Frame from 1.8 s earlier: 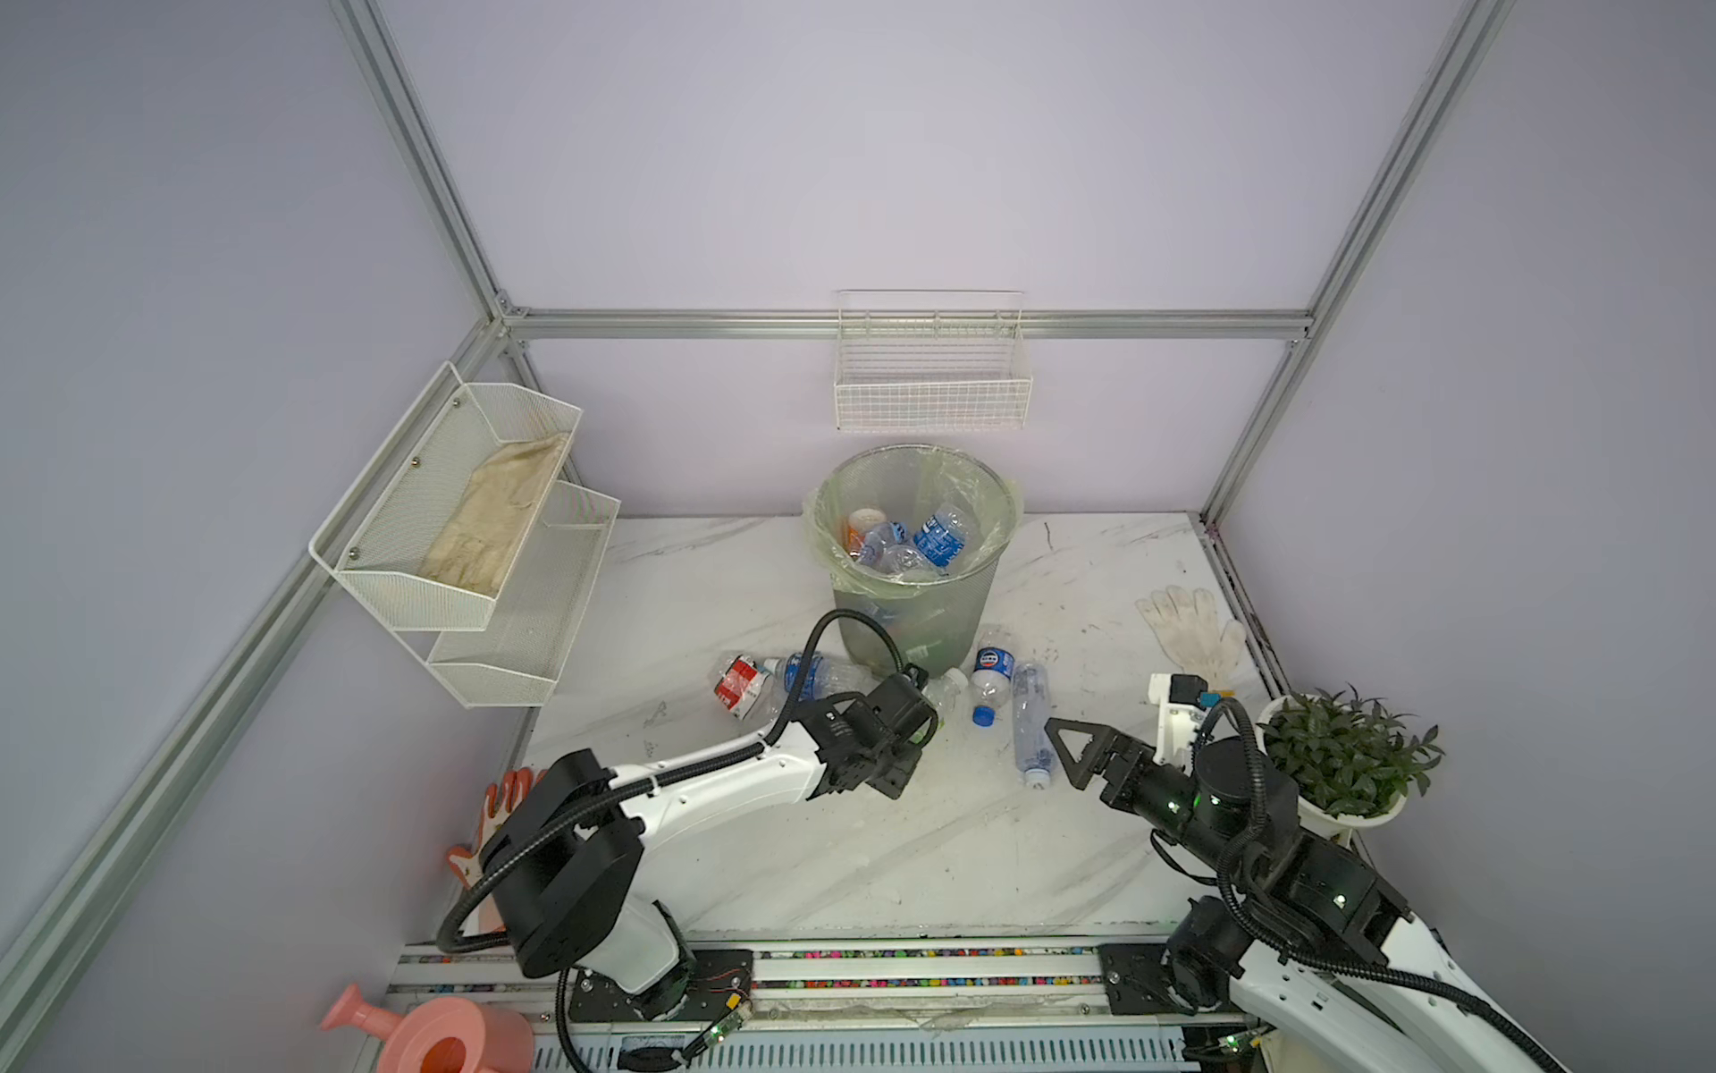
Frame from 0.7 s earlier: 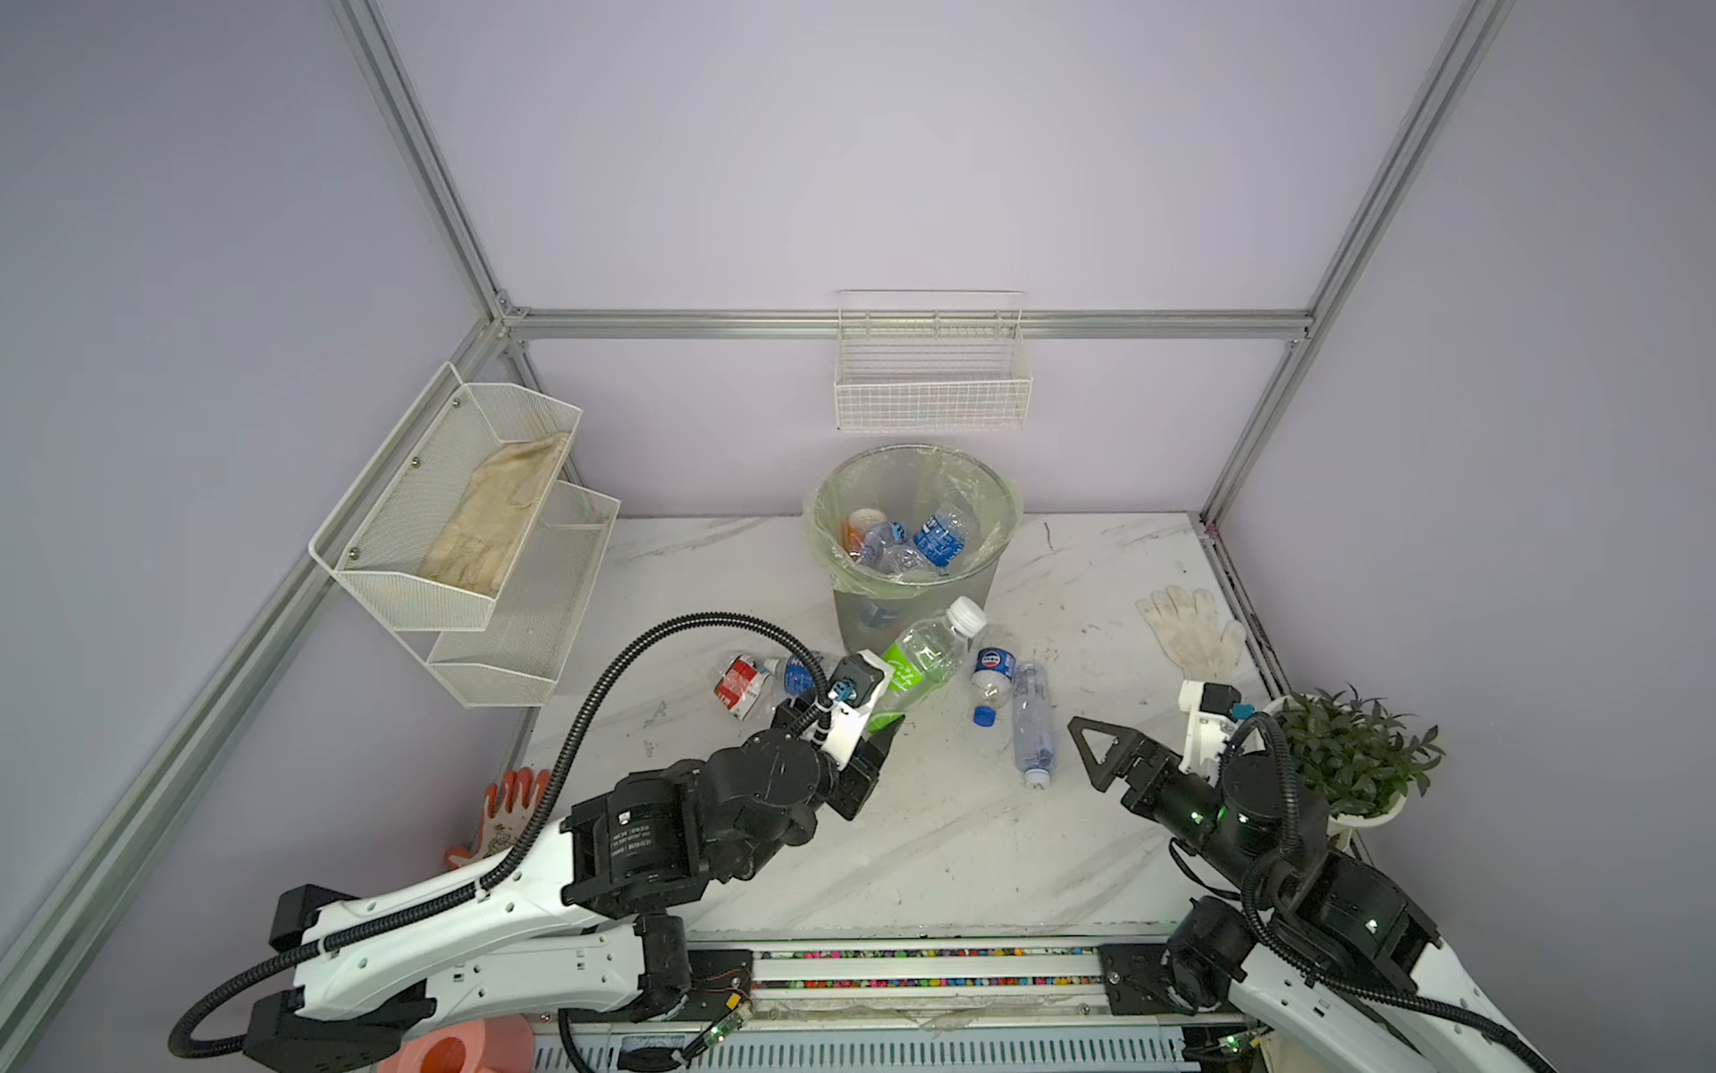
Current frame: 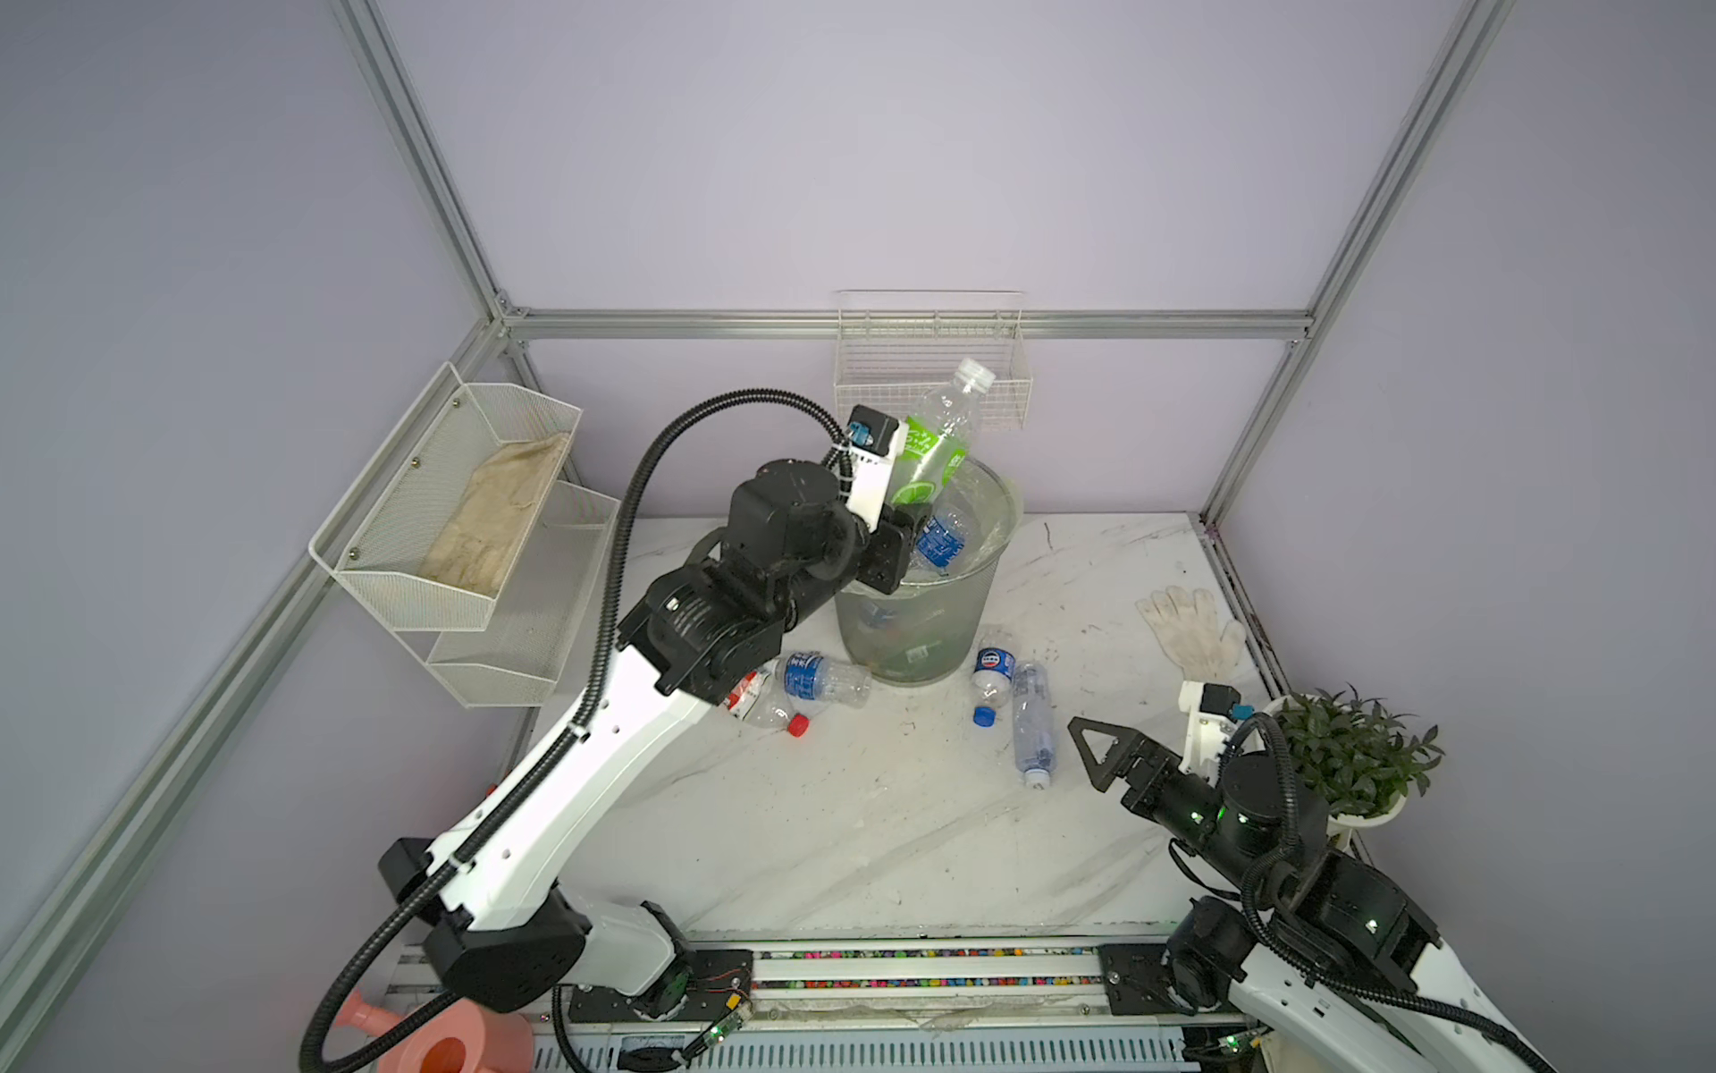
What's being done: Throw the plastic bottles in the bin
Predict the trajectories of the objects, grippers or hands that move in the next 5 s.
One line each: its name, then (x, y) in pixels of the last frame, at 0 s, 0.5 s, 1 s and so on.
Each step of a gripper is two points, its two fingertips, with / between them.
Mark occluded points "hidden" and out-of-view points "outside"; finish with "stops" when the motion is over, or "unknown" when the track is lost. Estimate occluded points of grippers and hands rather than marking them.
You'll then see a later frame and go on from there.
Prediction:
green-label plastic bottle: (936, 437) (912, 501) (898, 539) stops
clear bluish bottle with white cap: (1032, 724) (1032, 724) (1032, 724) (1032, 724) (1032, 724) (1032, 724) (1032, 724) (1037, 722) (1054, 697) (1094, 651) (1158, 611)
robot's left gripper: (885, 490)/(926, 509) (882, 497)/(961, 526) (736, 486)/(832, 522) (758, 621)/(840, 642) (750, 690)/(825, 699) (743, 721)/(815, 726) (735, 745)/(805, 747) stops
robot's right gripper: (1071, 722)/(1110, 744) (1090, 727)/(1127, 748) (1076, 722)/(1119, 748) (1058, 708)/(1118, 741) (1028, 702)/(1098, 721) (1010, 690)/(1075, 700) (1008, 689)/(1066, 698) (1025, 715)/(1054, 719) (1039, 693)/(1057, 697) (1072, 615)/(1089, 620) (1145, 604)/(1150, 593)

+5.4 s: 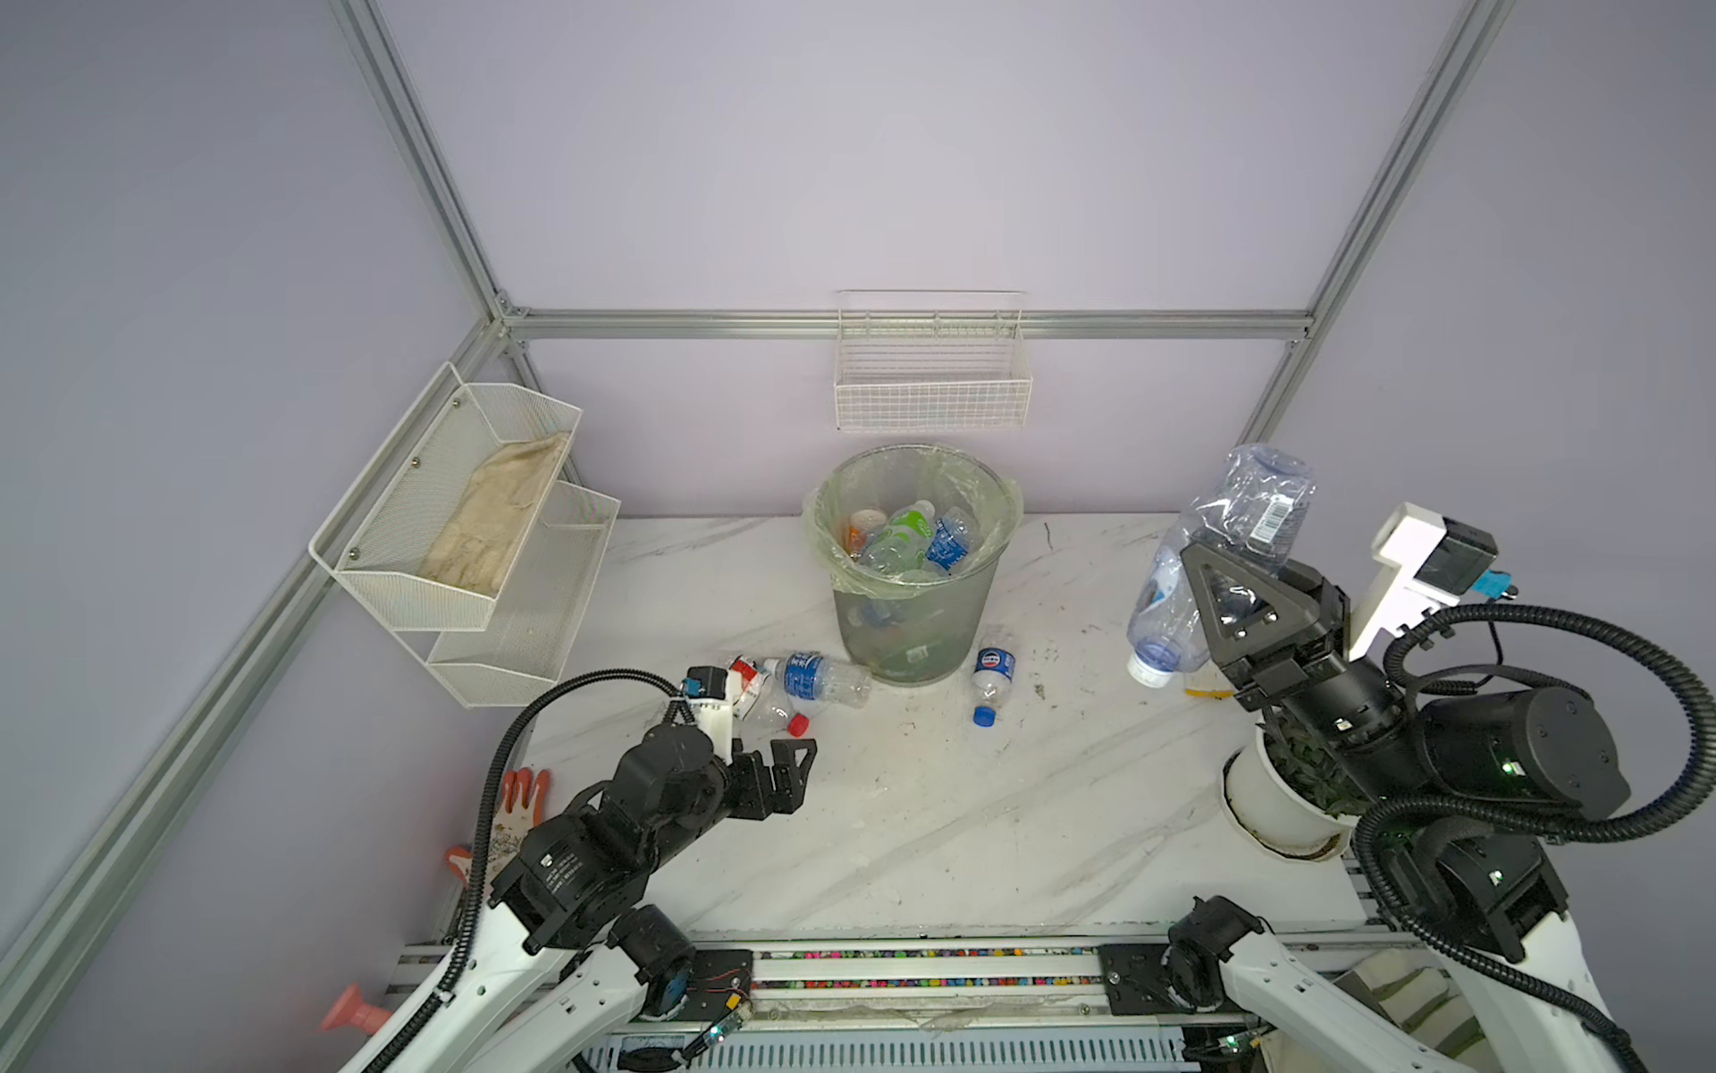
clear bluish bottle with white cap: (1220, 563) (1042, 523) (944, 542) stops
robot's left gripper: (745, 744)/(815, 745) (745, 744)/(815, 746) (735, 749)/(805, 752) (738, 751)/(808, 751) (734, 753)/(806, 738) (731, 717)/(787, 680) (716, 711)/(761, 664) (720, 726)/(759, 683) (729, 710)/(762, 673) (745, 695)/(762, 676) (732, 686)/(745, 672)
robot's right gripper: (1182, 545)/(1190, 531) (995, 410)/(1017, 407) (948, 459)/(1019, 456) (1022, 501)/(1092, 502) (1045, 585)/(1109, 595) (1042, 662)/(1103, 677) (1048, 691)/(1106, 708) stops

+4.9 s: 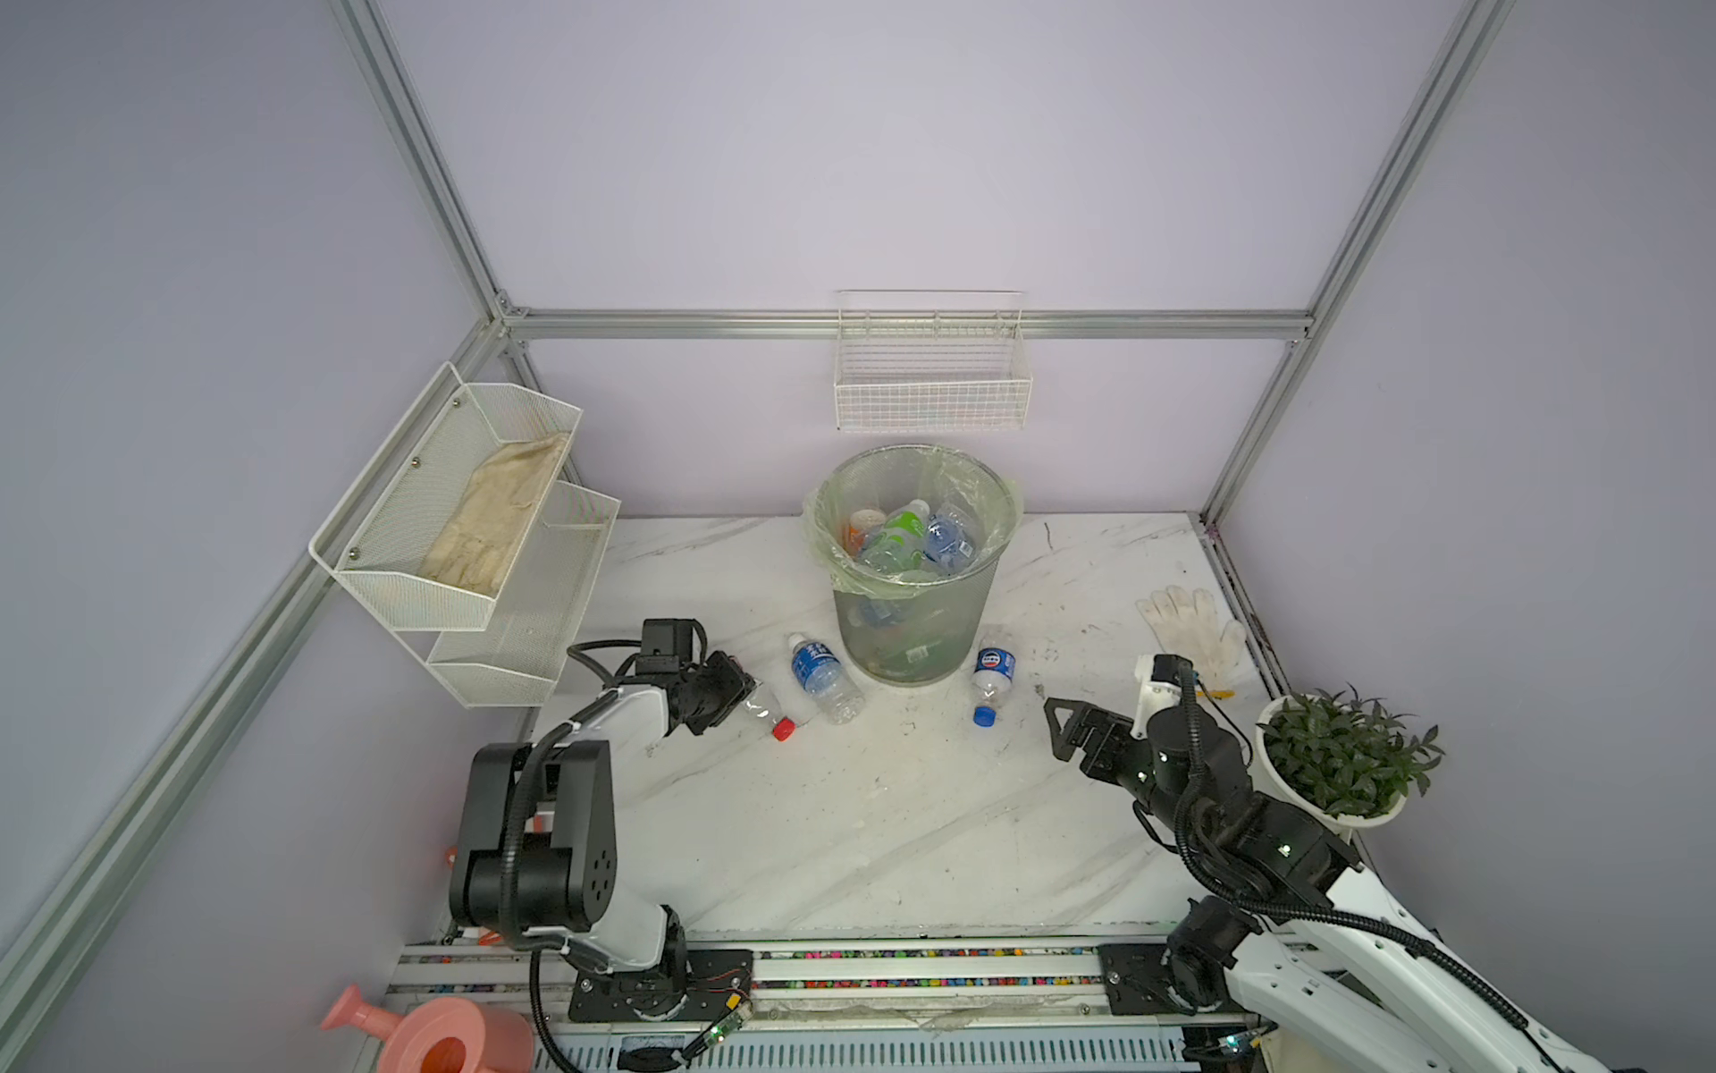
red-label bottle with red cap: (745, 695) (713, 638) (611, 547) (618, 475) (755, 440) (848, 477) (842, 502) stops
robot's left gripper: (738, 696)/(752, 682) (705, 637)/(718, 625) (617, 531)/(633, 525) (591, 444)/(611, 441) (755, 391)/(780, 393) (851, 459)/(920, 488) (735, 361)/(846, 400) (664, 519)/(763, 549) (684, 643)/(765, 659) (718, 728)/(778, 732) (710, 747)/(766, 749)
robot's right gripper: (1048, 703)/(1105, 722) (1057, 704)/(1112, 725) (1062, 709)/(1114, 730) (1057, 713)/(1109, 736) (1051, 714)/(1103, 736) (1063, 714)/(1112, 736) (1057, 717)/(1108, 738) (1031, 717)/(1087, 739) (993, 691)/(1054, 709) (981, 667)/(1039, 684) (985, 663)/(1028, 681)

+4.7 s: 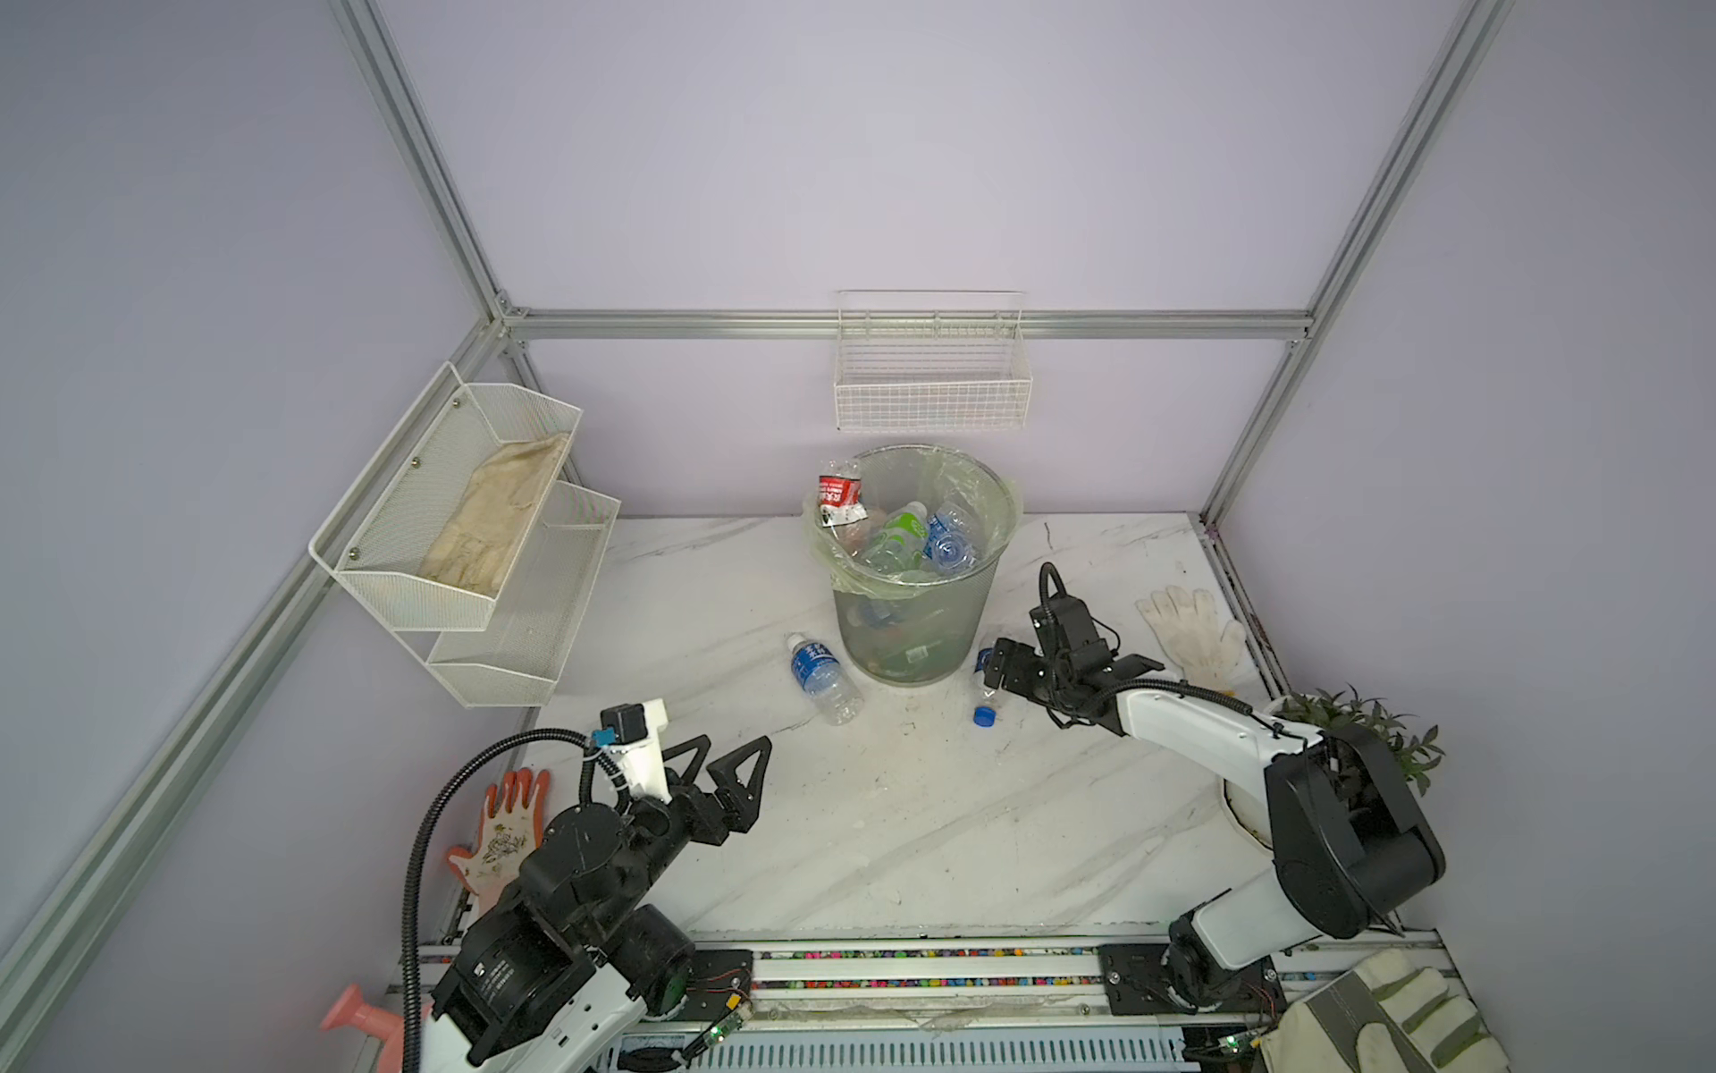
blue-label bottle with blue cap: (992, 679) (1003, 677) (1018, 667) (1071, 594) (1187, 523) (1147, 433) (1031, 446) (933, 491) stops
robot's left gripper: (712, 739)/(770, 741) (709, 751)/(766, 752) (707, 756)/(764, 757) (707, 757)/(764, 757) (707, 757)/(764, 756) (709, 757)/(766, 756) (712, 757)/(769, 755) (713, 757)/(771, 755) (730, 761)/(792, 752) (753, 752)/(821, 737) (758, 717)/(822, 689)
robot's right gripper: (986, 662)/(1038, 680) (984, 664)/(1018, 678) (998, 664)/(1022, 676) (1050, 577)/(1074, 588) (1162, 504)/(1181, 508) (1149, 418)/(1170, 421) (926, 394)/(984, 403) (1003, 403)/(1068, 411) (1024, 496)/(1087, 506) (1047, 610)/(1112, 628) (1046, 686)/(1104, 705)

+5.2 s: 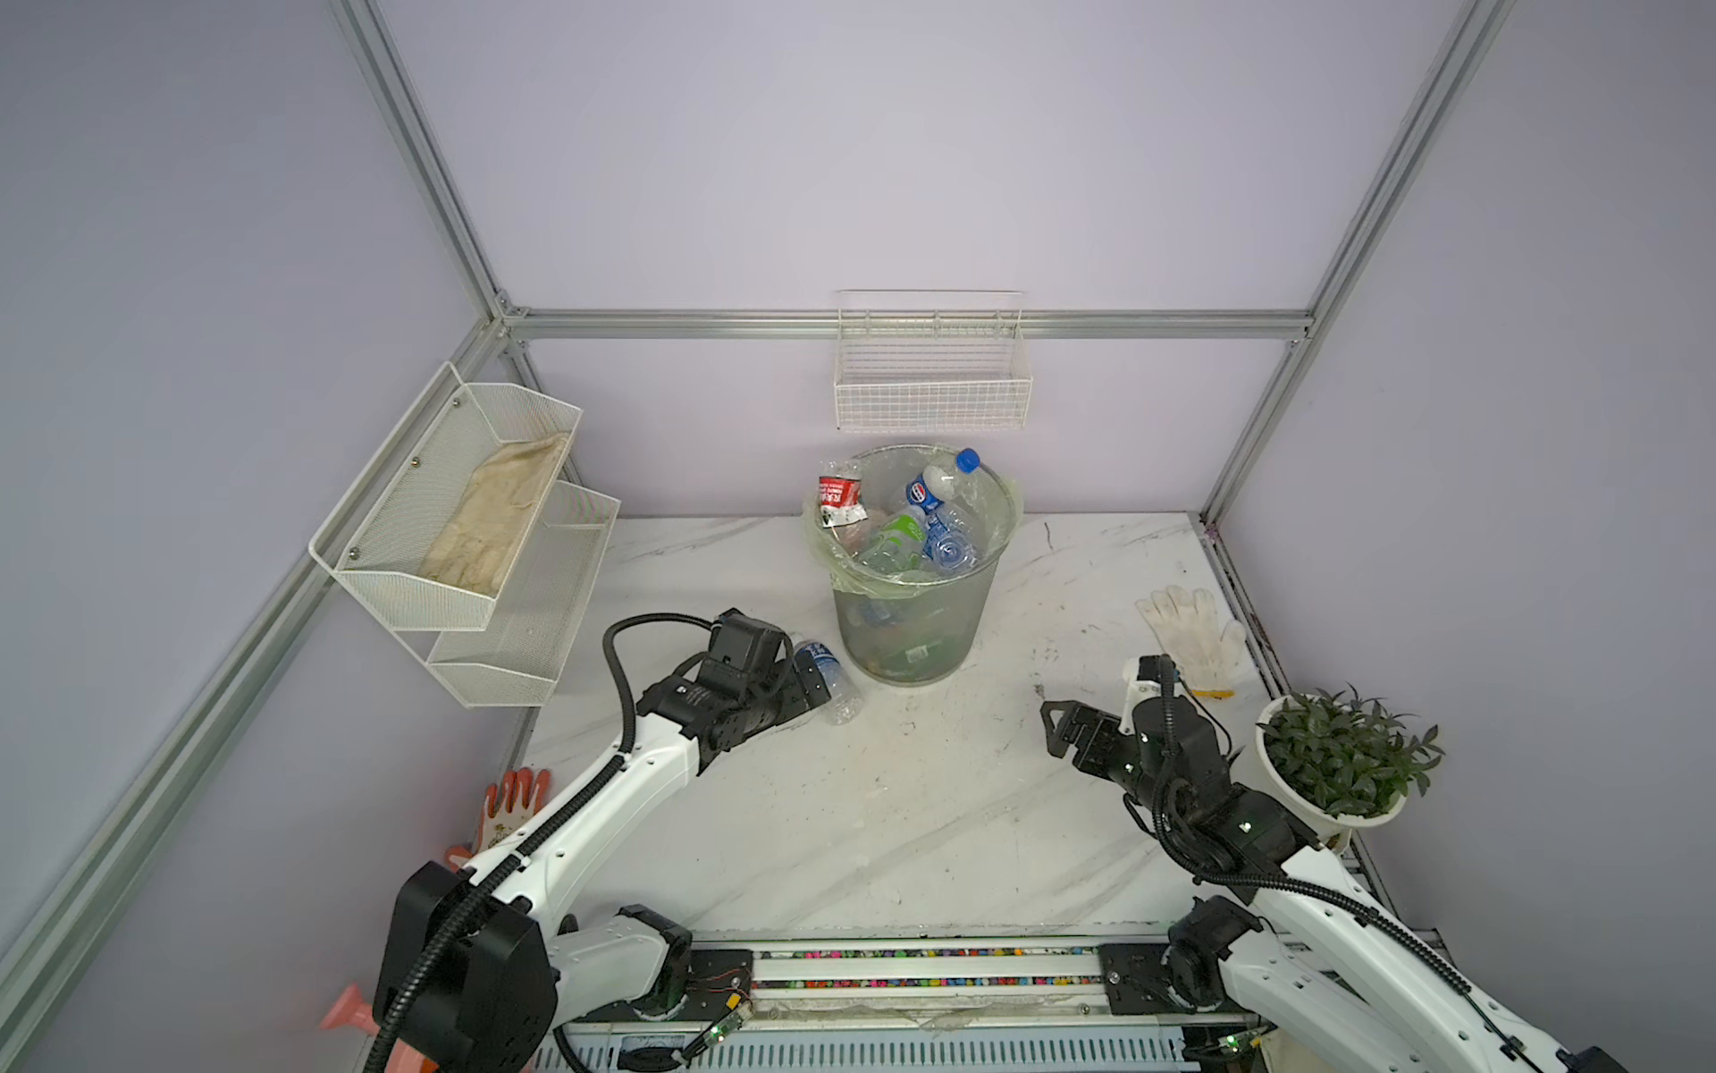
blue-label bottle with white cap: (823, 679) (823, 679) (823, 679) (823, 679) (821, 679) (810, 679) (794, 660) (737, 566) (749, 427) (796, 337) (906, 434)
robot's left gripper: (760, 710)/(821, 678) (773, 696)/(830, 662) (779, 696)/(834, 662) (790, 686)/(840, 653) (793, 689)/(835, 661) (787, 679)/(817, 662) (771, 657)/(800, 638) (724, 576)/(755, 557) (642, 447)/(684, 450) (781, 313)/(830, 323) (879, 433)/(954, 452)

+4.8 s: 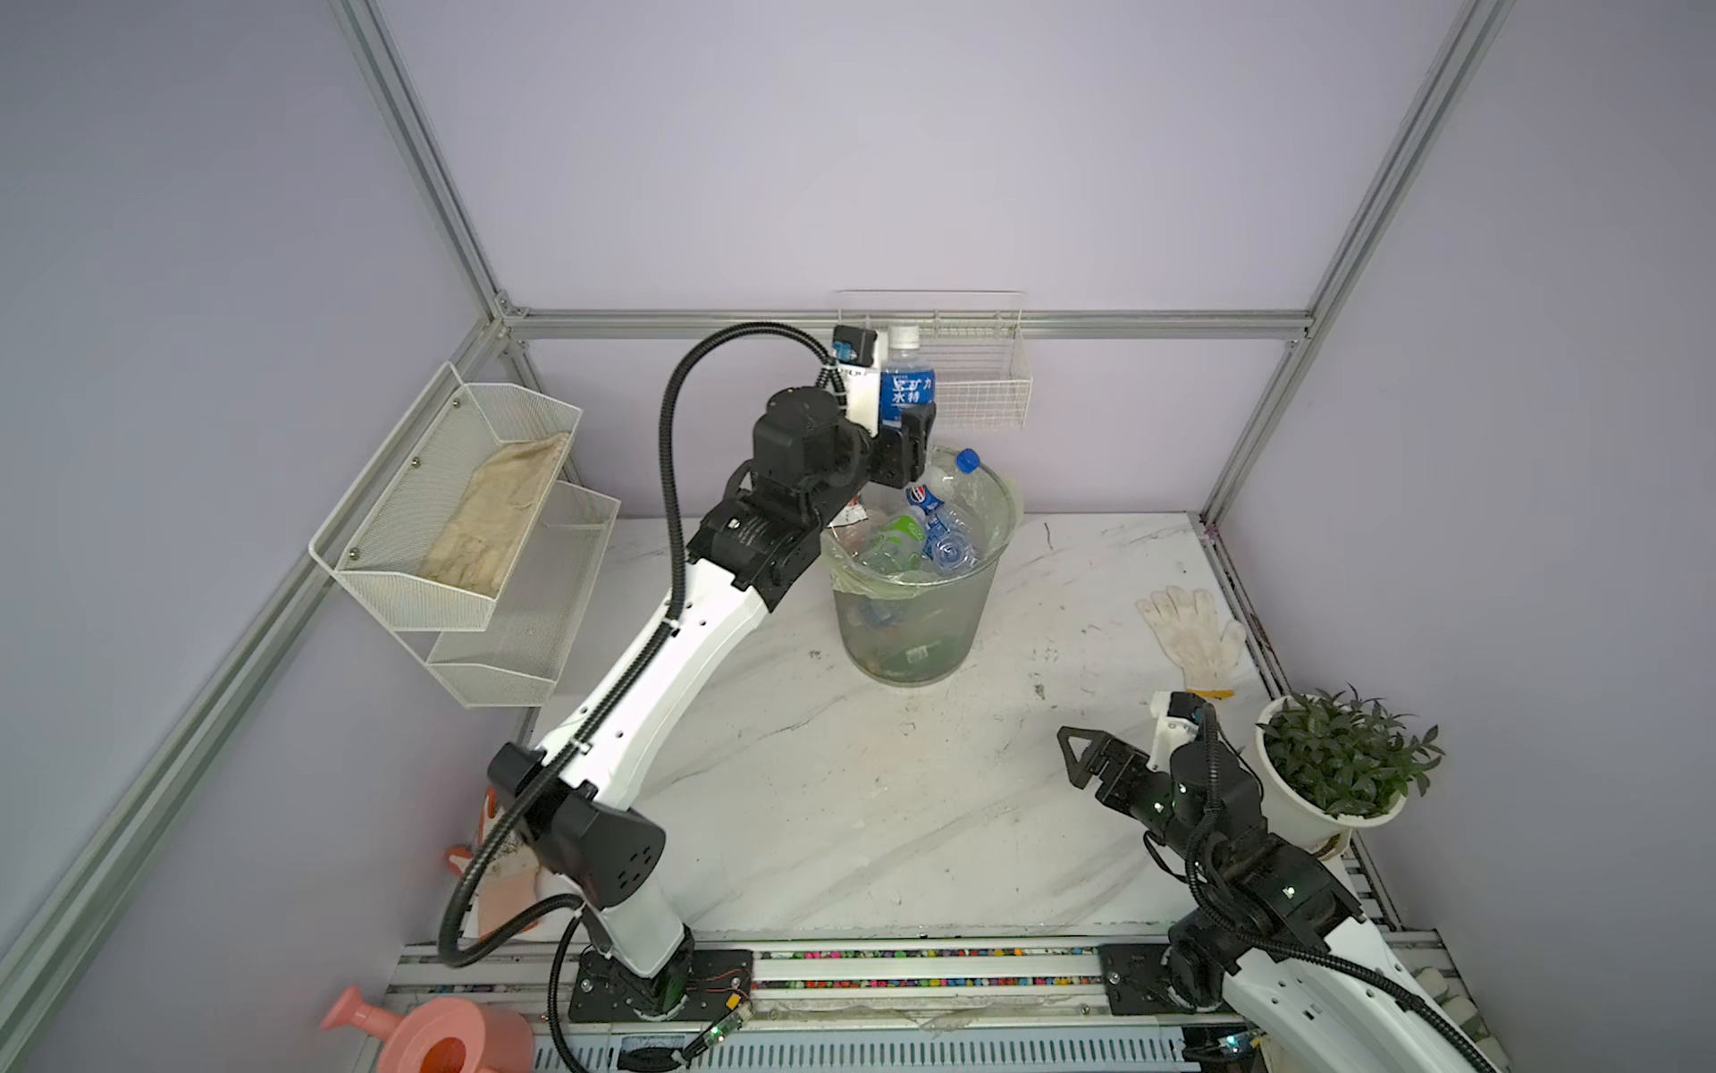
blue-label bottle with white cap: (906, 400) (906, 486) stops
robot's left gripper: (876, 392)/(932, 404) (792, 362)/(889, 385) (707, 484)/(804, 500) (685, 579)/(776, 586) (657, 647)/(739, 642) (639, 681)/(717, 670) (635, 704)/(710, 692) (634, 726)/(708, 712) (635, 730)/(707, 717) (630, 722)/(703, 703) (622, 720)/(695, 697)
robot's right gripper: (1061, 732)/(1109, 756) (1059, 735)/(1105, 760) (1054, 696)/(1106, 719) (1065, 634)/(1122, 653) (1113, 645)/(1175, 672) (1140, 665)/(1211, 694) (1143, 677)/(1217, 707) (1145, 676)/(1218, 708) (1147, 677)/(1218, 711) (1157, 670)/(1227, 705) (1143, 668)/(1214, 696)

